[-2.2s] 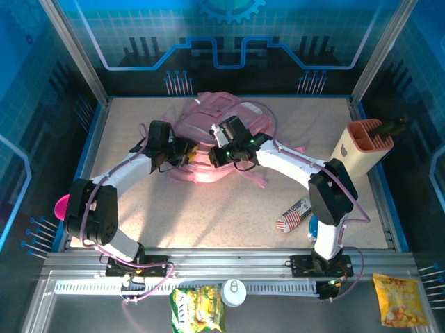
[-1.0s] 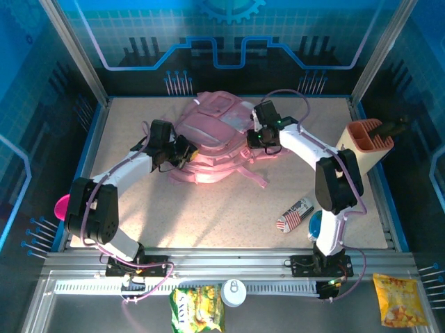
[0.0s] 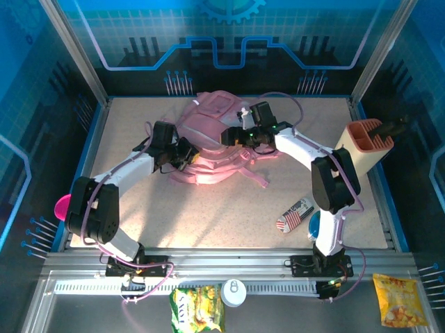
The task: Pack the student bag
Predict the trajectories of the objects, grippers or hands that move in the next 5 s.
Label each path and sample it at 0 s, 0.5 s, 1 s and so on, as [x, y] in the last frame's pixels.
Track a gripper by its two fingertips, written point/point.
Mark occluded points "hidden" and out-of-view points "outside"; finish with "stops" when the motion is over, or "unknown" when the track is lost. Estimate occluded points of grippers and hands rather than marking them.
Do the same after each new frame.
pink backpack: [220, 137] [221, 137] [221, 137] [221, 137] [221, 137] [222, 137] [222, 137] [223, 138] [227, 141] [231, 143] [234, 144]
robot's left gripper: [199, 155]/[199, 155] [200, 157]/[200, 157] [200, 156]/[200, 156] [202, 157]/[202, 157] [207, 162]/[209, 158] [210, 158]/[218, 155] [219, 161]/[227, 161] [224, 161]/[224, 161] [241, 158]/[241, 158] [238, 162]/[238, 162] [212, 158]/[212, 158]
robot's right gripper: [222, 141]/[236, 142] [218, 156]/[229, 154] [223, 157]/[229, 155] [224, 157]/[224, 157] [220, 163]/[225, 161] [240, 146]/[251, 149] [243, 141]/[254, 146] [246, 140]/[253, 146] [243, 141]/[249, 148] [247, 144]/[248, 145] [251, 138]/[252, 140]

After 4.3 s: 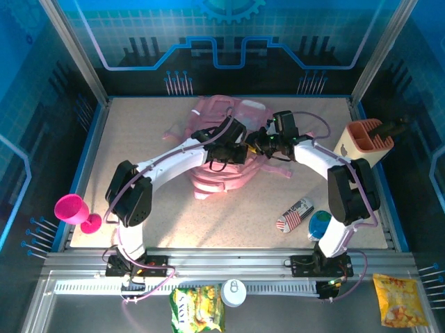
pink backpack: [229, 143] [233, 143] [236, 144] [238, 144] stops
robot's left gripper: [242, 159]/[242, 159] [218, 160]/[218, 160] [220, 153]/[220, 153] [242, 158]/[242, 158] [242, 160]/[242, 160] [234, 163]/[234, 163] [213, 160]/[213, 160] [199, 148]/[209, 148] [167, 138]/[192, 138] stops
robot's right gripper: [245, 143]/[247, 145] [251, 142]/[252, 143] [256, 127]/[261, 133] [266, 140]/[274, 150] [262, 142]/[268, 150] [266, 146]/[267, 147] [266, 147]/[267, 148] [265, 145]/[275, 152] [282, 174]/[301, 182] [285, 194]/[303, 203] [280, 186]/[298, 193]

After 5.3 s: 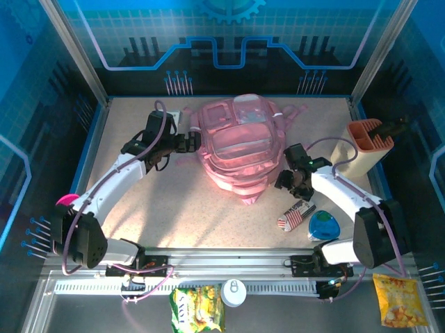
flag-patterned pencil case: [296, 215] [298, 216] [293, 206] [289, 196] [288, 198] [288, 199] [289, 194] [291, 186] [289, 183] [279, 170] [269, 153]
robot's left gripper: [172, 138]/[196, 138] [173, 139]/[197, 139] [173, 139]/[197, 140] [173, 139]/[197, 140] [175, 140]/[199, 140] [178, 136]/[202, 136] [205, 136]/[226, 144] [242, 151]/[251, 163] [245, 149]/[248, 152] [246, 141]/[246, 142] [252, 134]/[252, 134]
robot's right gripper: [282, 186]/[300, 194] [289, 199]/[310, 210] [288, 199]/[305, 206] [281, 181]/[298, 186] [275, 188]/[297, 193] [277, 196]/[295, 200] [283, 189]/[296, 193] [286, 180]/[299, 187] [284, 178]/[297, 184] [275, 167]/[285, 175] [265, 138]/[272, 148]

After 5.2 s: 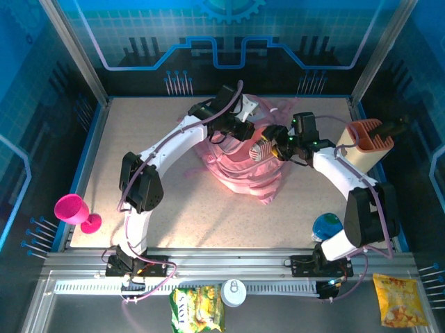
pink backpack: [243, 144] [243, 144] [243, 144] [243, 144] [243, 144] [243, 144] [243, 144] [241, 143] [234, 138] [230, 135] [231, 135]
flag-patterned pencil case: [266, 146] [257, 142] [250, 144] [245, 145] hidden hidden hidden hidden hidden hidden hidden
robot's left gripper: [252, 134]/[253, 134] [252, 134]/[252, 134] [252, 135]/[252, 135] [251, 136]/[252, 136] [244, 135]/[253, 138] [211, 142]/[222, 139] [212, 148]/[220, 143] [220, 146]/[222, 145] [215, 145]/[215, 145] [213, 146]/[213, 146] [218, 145]/[218, 145]
robot's right gripper: [263, 136]/[271, 148] [261, 136]/[267, 147] [265, 139]/[270, 145] [253, 139]/[256, 143] [265, 145]/[273, 153] [259, 144]/[270, 150] [244, 149]/[256, 154] [246, 155]/[257, 160] [238, 148]/[249, 153] [239, 138]/[251, 142] [233, 156]/[244, 160]

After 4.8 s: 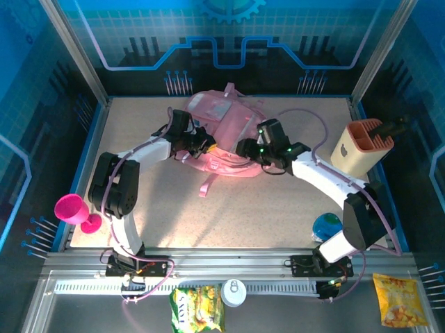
pink backpack: [230, 135] [232, 135] [233, 135] [234, 135] [234, 135] [231, 136] [223, 138] [214, 140] [209, 141] stops
robot's left gripper: [217, 145]/[217, 145] [219, 144]/[219, 144] [220, 144]/[220, 144] [220, 144]/[220, 144] [221, 144]/[221, 144] [218, 145]/[218, 144] [190, 154]/[196, 145] [191, 159]/[194, 150] [194, 155]/[194, 154] stops
robot's right gripper: [239, 150]/[251, 154] [229, 156]/[237, 160] [228, 154]/[233, 157] [236, 156]/[237, 156] [248, 155]/[248, 155] [252, 153]/[252, 153] [226, 158]/[227, 158] [207, 165]/[207, 164] [213, 164]/[213, 164] [227, 155]/[231, 154] [224, 154]/[227, 153]

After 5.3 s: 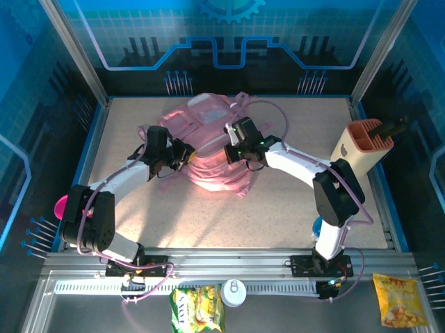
pink backpack: [209, 141] [215, 143] [220, 146] [223, 147] [222, 145] stops
robot's left gripper: [194, 153]/[195, 152] [198, 153]/[198, 152] [197, 141]/[198, 141] [175, 140]/[181, 131] [193, 155]/[196, 147] [197, 150]/[197, 150] [199, 150]/[199, 149] [179, 146]/[192, 132] [123, 156]/[146, 144] [128, 162]/[152, 156] [141, 157]/[163, 155]
robot's right gripper: [229, 151]/[229, 151] [250, 145]/[250, 144] [246, 160]/[247, 160] [215, 165]/[215, 165] [208, 165]/[209, 164] [215, 165]/[216, 165] [235, 152]/[235, 152] [245, 138]/[265, 134] [289, 148]/[315, 149] [296, 161]/[321, 161] [290, 160]/[314, 158]

